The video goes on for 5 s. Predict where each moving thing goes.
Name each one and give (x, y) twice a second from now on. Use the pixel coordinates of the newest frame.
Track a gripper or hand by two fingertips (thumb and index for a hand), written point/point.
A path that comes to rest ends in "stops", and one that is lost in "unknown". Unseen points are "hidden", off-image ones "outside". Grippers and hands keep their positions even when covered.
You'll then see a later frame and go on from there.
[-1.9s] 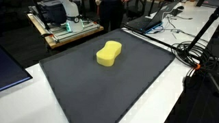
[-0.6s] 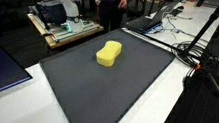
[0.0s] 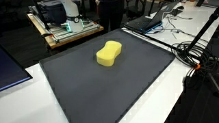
thin wooden stick: hidden hidden hidden hidden hidden hidden (121, 5) (123, 7) (126, 9) (129, 14) (132, 19)
gripper: outside outside outside outside outside outside outside (127, 0)/(128, 0) (128, 0)/(129, 0) (131, 4)/(131, 4) (137, 11)/(138, 11)

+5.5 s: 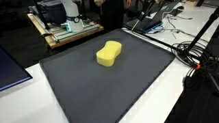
thin wooden stick: (136, 25) (131, 32) (127, 39) (123, 41) (117, 43) (105, 53) (95, 57) (90, 52) (85, 44) (87, 35) (94, 26)
hand on the left: (102, 2)/(100, 6) (102, 2)/(99, 6) (103, 2)/(99, 6) (102, 2)/(99, 6) (102, 1)/(98, 5) outside (101, 1)/(97, 5) (100, 1)/(97, 4) (99, 1)/(97, 4) (98, 0)/(96, 3) outside
hand on the right: (127, 5)/(127, 8) (127, 4)/(127, 8) (126, 4)/(126, 8) outside outside outside (124, 6)/(125, 9) (124, 6)/(125, 10) (124, 6)/(124, 10) (122, 7)/(122, 10) (121, 7)/(122, 10)
gripper: (140, 18)/(141, 18) (138, 28)/(139, 28) (130, 35)/(132, 34) (122, 35)/(124, 35) (120, 35)/(122, 35) (100, 48)/(102, 47) (89, 54)/(92, 53) (83, 50)/(85, 48) (79, 41)/(80, 40) (79, 32)/(80, 31) (89, 19)/(90, 18)

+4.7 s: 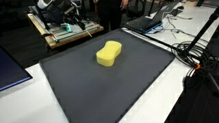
thin wooden stick: (88, 33) (97, 22) (102, 16) (107, 12) (113, 9) (118, 10) (119, 16) (118, 25) (116, 32) (115, 35) (116, 36)
hand on the right: (121, 7)/(122, 10) (122, 7)/(122, 10) (122, 6)/(123, 10) (122, 6)/(123, 10) (123, 6)/(124, 10) (124, 6)/(124, 9) (125, 5)/(125, 9) stops
gripper: (82, 28)/(83, 27) (92, 15)/(94, 14) (101, 8)/(103, 8) (103, 7)/(104, 7) (113, 1)/(115, 1) (120, 2)/(121, 2) (120, 8)/(122, 8) (120, 18)/(121, 18) (116, 28)/(118, 28) (116, 29)/(117, 29) (116, 31)/(117, 30)

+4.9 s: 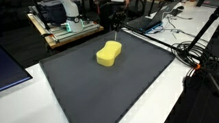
thin wooden stick: (116, 36) (116, 38) (116, 40) (116, 41) (116, 42) (116, 42) (116, 42) (117, 42) (117, 38) (118, 34) (120, 33)
gripper: (116, 30)/(117, 30) (116, 33)/(117, 33) (116, 35)/(117, 34) (116, 36)/(117, 35) (116, 37)/(117, 36) (116, 37)/(118, 37) (116, 37)/(118, 37) (116, 37)/(118, 37) (117, 35)/(118, 34) (118, 24)/(119, 24) (121, 21)/(123, 21)

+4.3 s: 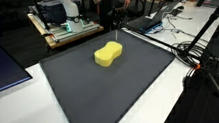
thin wooden stick: (117, 34) (119, 34) (122, 33) (124, 33) (127, 36) (128, 40) (129, 43) (129, 44) (129, 44) (123, 40) (118, 36)
hand on the left: (100, 1)/(96, 3) (101, 1)/(98, 4) (103, 1)/(99, 4) (104, 1)/(101, 4) (105, 1)/(102, 4) (105, 1)/(102, 4) (105, 1)/(102, 4) (104, 1)/(101, 4) (102, 1)/(99, 4) outside outside
hand on the right: (125, 5)/(125, 9) (126, 5)/(126, 8) (126, 4)/(126, 7) (127, 3)/(127, 7) outside outside (128, 4)/(128, 6) (127, 2)/(128, 5) (127, 1)/(128, 3) (126, 3)/(127, 5) (124, 4)/(125, 7)
gripper: (116, 28)/(118, 28) (121, 21)/(122, 21) (124, 23)/(125, 23) (127, 26)/(128, 26) (131, 30)/(132, 31) (132, 35)/(132, 36) (133, 38)/(134, 39) (131, 40)/(132, 40) (131, 39)/(133, 39) (124, 37)/(126, 37) (115, 31)/(117, 31)

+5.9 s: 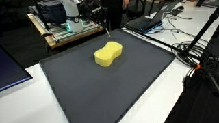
thin wooden stick: (108, 32) (105, 34) (101, 37) (95, 41) (91, 43) (92, 45) (95, 51) (98, 58) (110, 55) (119, 52) (122, 50)
hand on the left: outside (99, 1)/(96, 4) (100, 1)/(97, 4) (102, 2)/(98, 5) (103, 2)/(99, 6) (104, 2)/(99, 6) (104, 2)/(100, 6) (104, 3)/(100, 6) outside outside outside
hand on the right: (123, 6)/(124, 9) (123, 5)/(124, 9) (124, 5)/(124, 9) (125, 6)/(126, 9) (126, 6)/(127, 9) (127, 6)/(127, 10) (127, 6)/(128, 9) (127, 6)/(128, 9) outside outside outside
gripper: (104, 27)/(105, 26) (101, 29)/(102, 29) (97, 32)/(98, 32) (91, 35)/(93, 35) (87, 37)/(89, 36) (87, 37)/(89, 37) (90, 45)/(93, 44) (93, 53)/(95, 52) (108, 50)/(111, 49) (119, 45)/(121, 44) (125, 42)/(127, 42)

